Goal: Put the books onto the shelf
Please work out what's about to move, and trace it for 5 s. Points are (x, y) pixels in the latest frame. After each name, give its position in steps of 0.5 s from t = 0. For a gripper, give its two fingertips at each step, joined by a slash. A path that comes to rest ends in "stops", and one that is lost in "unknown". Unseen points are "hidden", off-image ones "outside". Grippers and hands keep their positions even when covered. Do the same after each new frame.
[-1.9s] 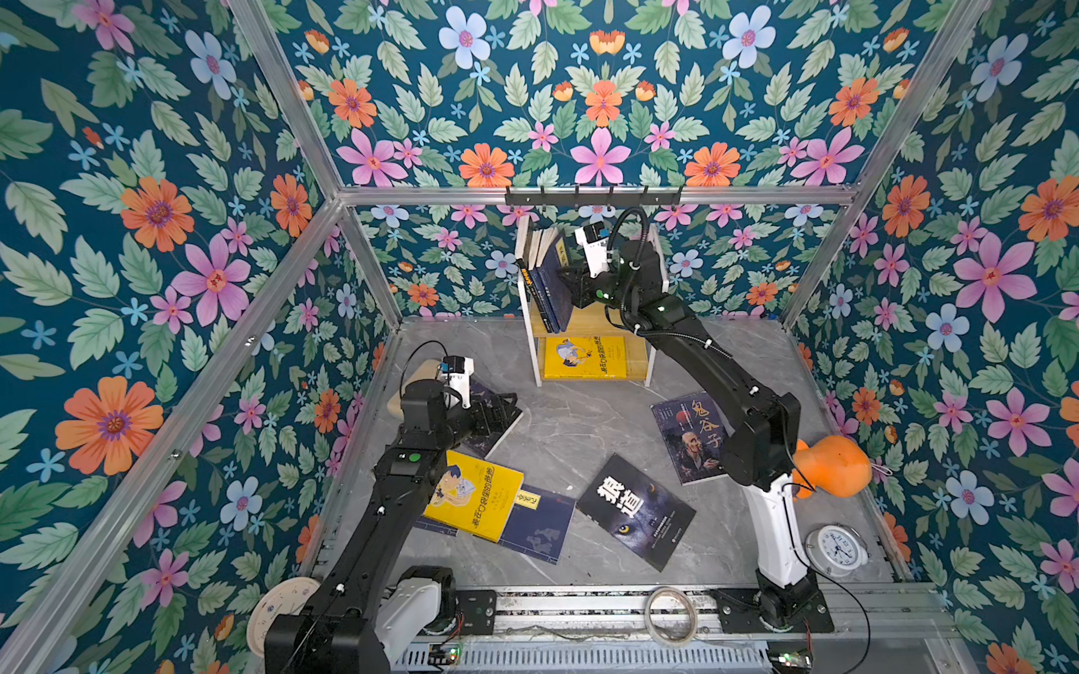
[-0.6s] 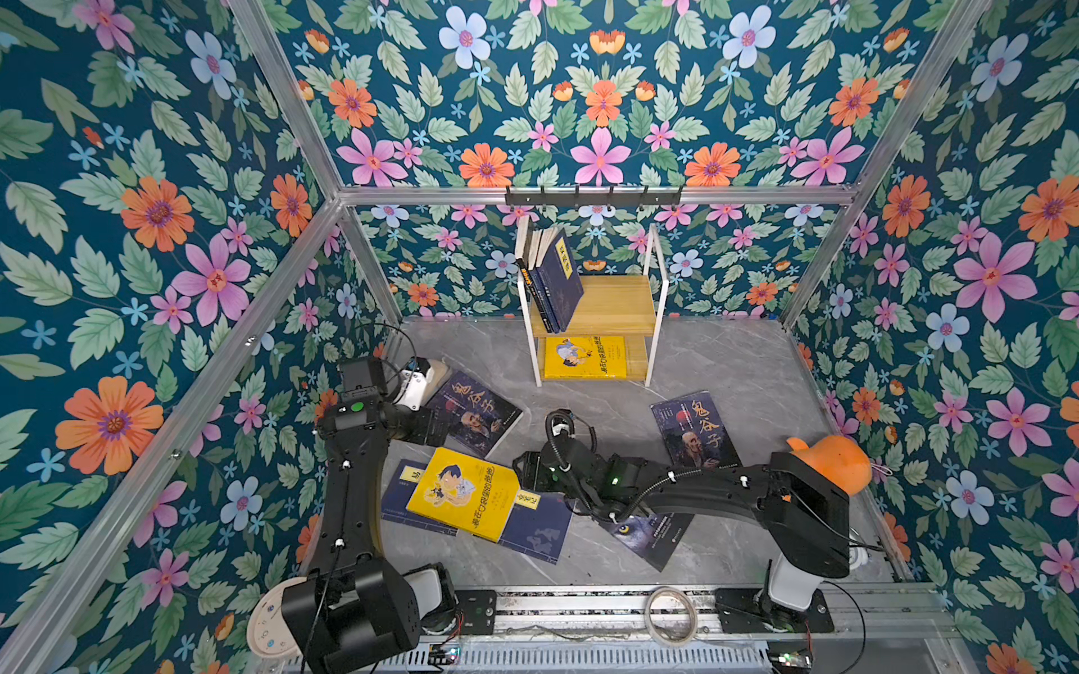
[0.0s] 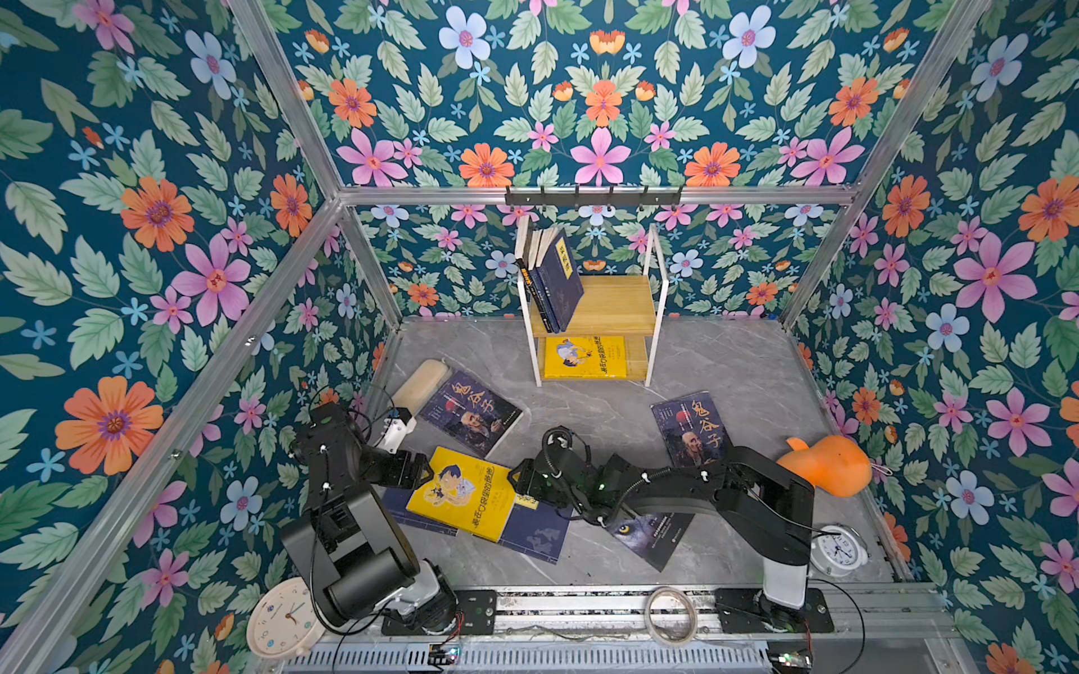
yellow cartoon-cover book: (465, 494) (466, 494) (469, 493) (471, 489) (473, 484) (481, 486) (492, 474) (549, 444) (600, 419) (589, 422) (583, 420)
left gripper: (433, 465)/(430, 479) (442, 489)/(434, 498) (436, 493)/(429, 500) (440, 490)/(434, 497) (444, 488)/(439, 494) (449, 486)/(444, 492) (449, 465)/(442, 483) (490, 421)/(482, 445) (534, 388)/(525, 413) (546, 398)/(538, 414) (545, 399)/(541, 406)
right gripper: (507, 473)/(514, 489) (499, 476)/(507, 488) (489, 471)/(500, 485) (481, 467)/(493, 480) (472, 463)/(487, 476) (487, 464)/(495, 472) (508, 459)/(513, 465) (570, 433)/(574, 439) (623, 410)/(627, 416) (612, 411)/(616, 416) (605, 404)/(609, 411)

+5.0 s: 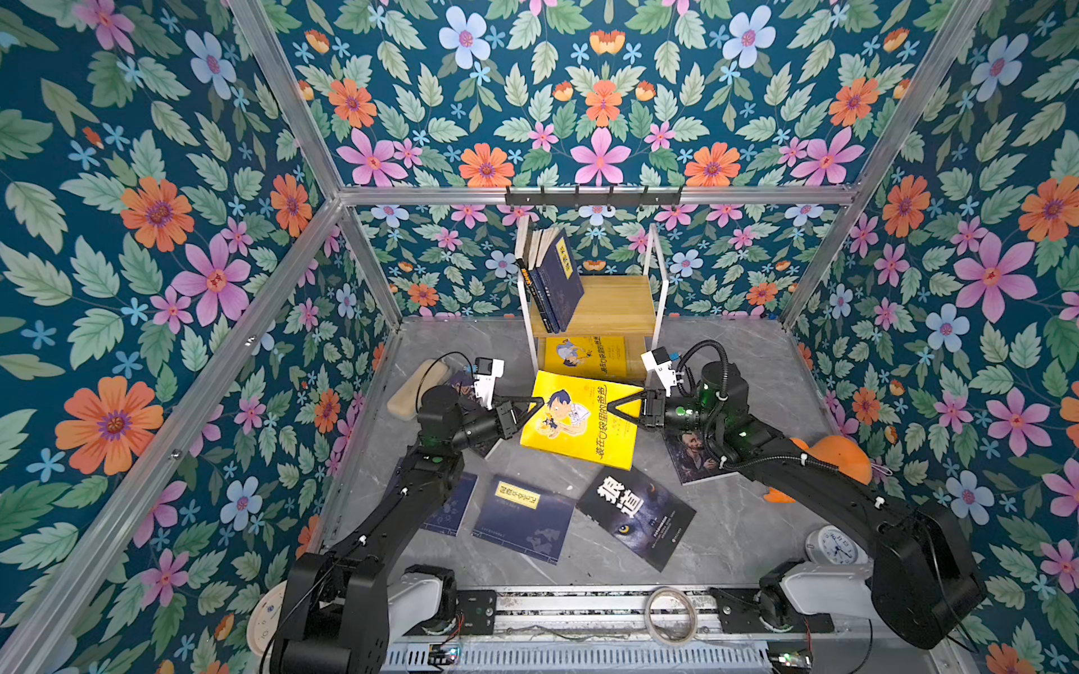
yellow cartoon-cover book: (583, 420) (566, 409) (561, 404) (560, 400) (558, 393) (595, 386) (595, 366) (595, 355) (591, 355) stops
left gripper: (545, 399)/(541, 406) (533, 394)/(529, 401) (528, 389)/(524, 396) (525, 387)/(522, 395) (523, 382)/(519, 391) (513, 377)/(507, 403) (504, 381)/(501, 404) stops
right gripper: (605, 404)/(609, 411) (636, 415)/(646, 430) (609, 462)/(622, 475) (564, 434)/(575, 442) (555, 413)/(563, 420) (597, 398)/(604, 403) (597, 374)/(604, 379) (590, 360)/(597, 365) (586, 358)/(594, 363) (583, 354)/(591, 359) (582, 345)/(590, 350)

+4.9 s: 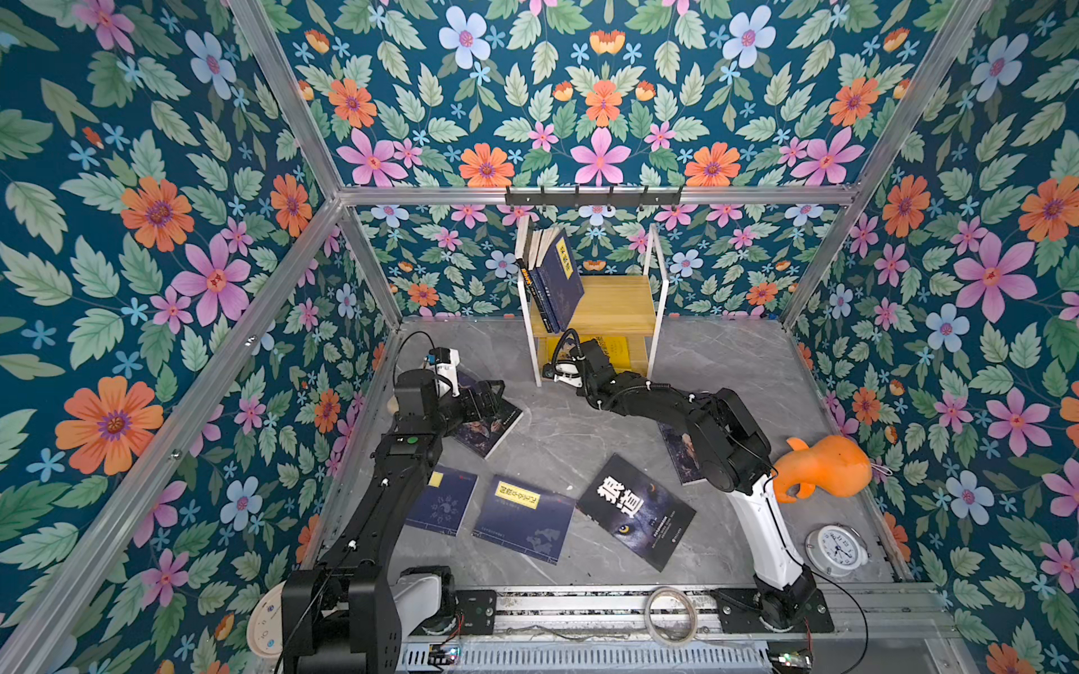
left gripper: (504, 382)/(502, 404) (502, 381)/(501, 403) (501, 379)/(497, 401) (500, 380)/(497, 402) (499, 381)/(497, 403) (499, 381)/(497, 403) (499, 381)/(497, 403) (485, 393)/(482, 411) (467, 408)/(464, 421) (448, 423)/(445, 431) (454, 421)/(450, 430)
right gripper: (582, 345)/(590, 350) (582, 342)/(590, 347) (597, 342)/(604, 350) (593, 342)/(600, 350) (589, 342)/(596, 350) (588, 342)/(595, 350) (588, 342)/(595, 350) (568, 361)/(574, 371) (542, 384)/(547, 397) (516, 408)/(521, 423) (503, 403)/(502, 421)

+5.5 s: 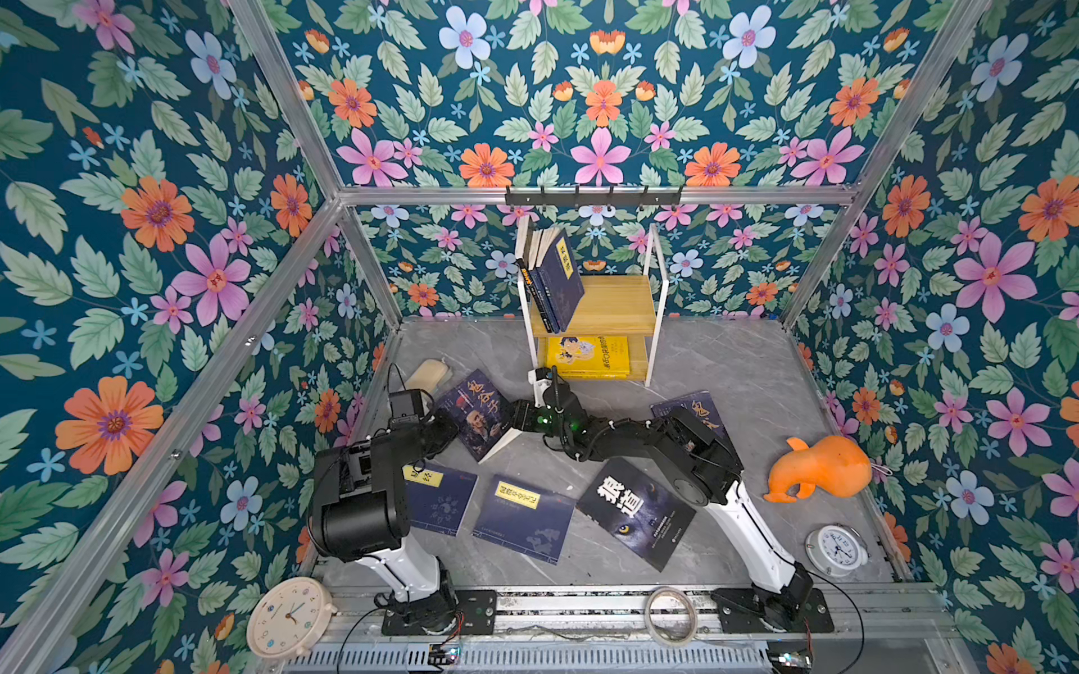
dark purple portrait-cover book: (479, 415) (479, 415) (482, 416) (485, 415) (486, 406) (486, 396) (486, 386) (477, 381) (484, 377) (496, 357) (504, 329)
left gripper: (462, 421)/(457, 430) (463, 423)/(458, 431) (465, 423)/(460, 431) (467, 423)/(462, 431) (468, 413)/(463, 421) (469, 400)/(465, 409) (470, 388)/(467, 396) (462, 379)/(462, 391) (455, 371)/(459, 379) (466, 345)/(467, 352) (473, 314)/(475, 321)
right gripper: (499, 406)/(502, 420) (495, 407)/(500, 421) (494, 416)/(500, 428) (498, 415)/(505, 427) (501, 408)/(508, 420) (503, 399)/(510, 411) (506, 391)/(513, 403) (492, 389)/(499, 401) (502, 394)/(507, 406) (530, 410)/(548, 433) (564, 365)/(585, 405)

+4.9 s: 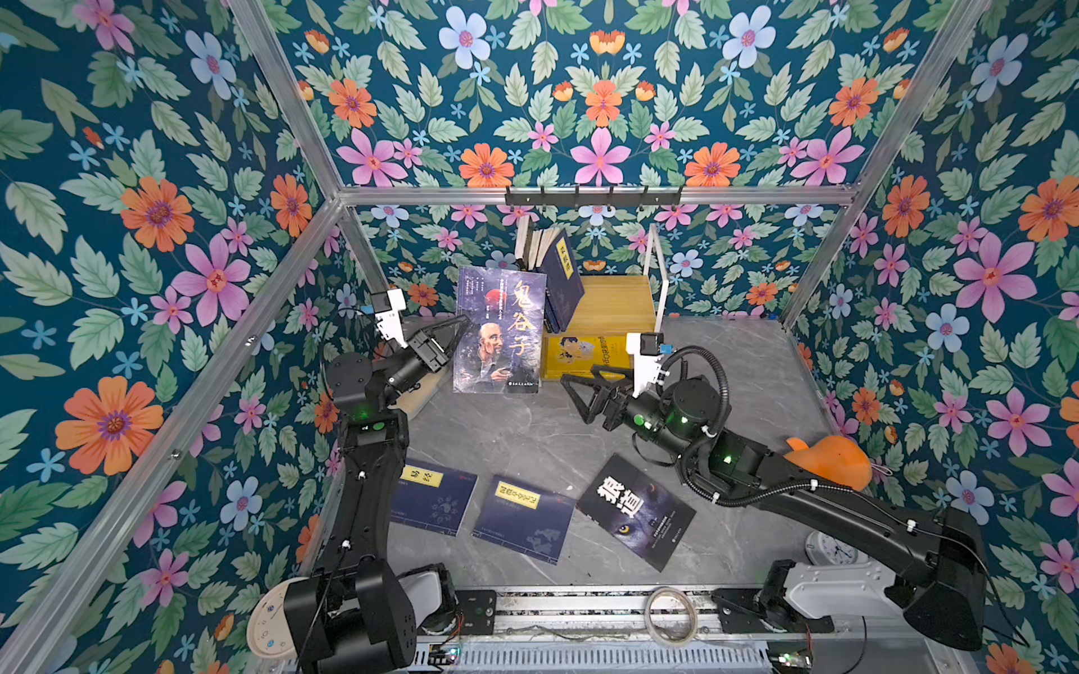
dark purple portrait-cover book: (499, 332) (526, 316) (523, 311) (529, 305) (586, 362) (617, 422) (612, 440) (604, 433) (595, 417) (586, 400) (577, 382)
left gripper: (469, 317)/(470, 324) (491, 303)/(491, 310) (489, 298)/(489, 307) (480, 290)/(475, 308) (505, 278)/(496, 299) (551, 324)/(535, 339) (578, 392)/(562, 401) (586, 411)/(576, 417) (578, 401)/(570, 406) (566, 386)/(560, 391) (555, 371)/(550, 376)
right gripper: (561, 376)/(583, 416) (573, 324)/(594, 358) (555, 312)/(567, 332) (545, 305)/(550, 312) (599, 364)/(604, 369) (629, 423)/(634, 427) (618, 437)/(623, 441) (609, 430)/(615, 435) (603, 419)/(612, 426) (598, 408)/(609, 417) (593, 398)/(607, 408)

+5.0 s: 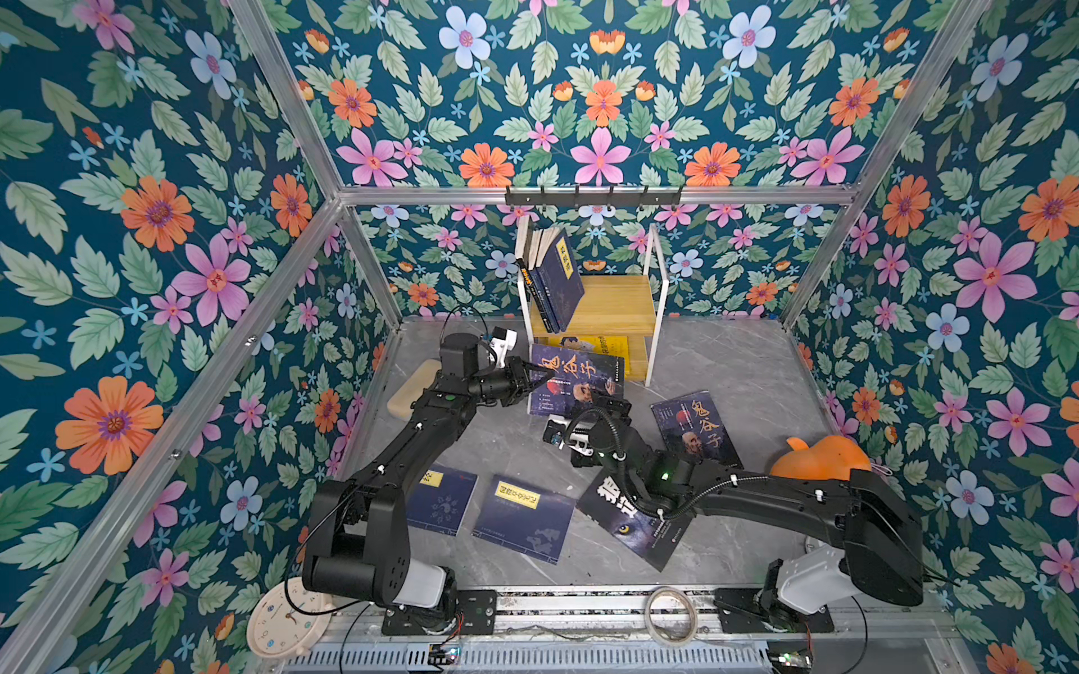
dark purple portrait-cover book: (577, 382) (578, 384) (590, 391) (600, 369) (596, 362) (591, 358) (588, 355) (590, 347) stops
left gripper: (555, 371)/(550, 376) (555, 371)/(548, 379) (526, 361)/(511, 379) (484, 359)/(479, 379) stops
right gripper: (593, 398)/(607, 408) (587, 389)/(595, 396) (592, 401)/(600, 406) (599, 376)/(607, 381) (594, 365)/(603, 370) (589, 357)/(598, 362) (585, 350)/(593, 355) (583, 341)/(591, 346) stops

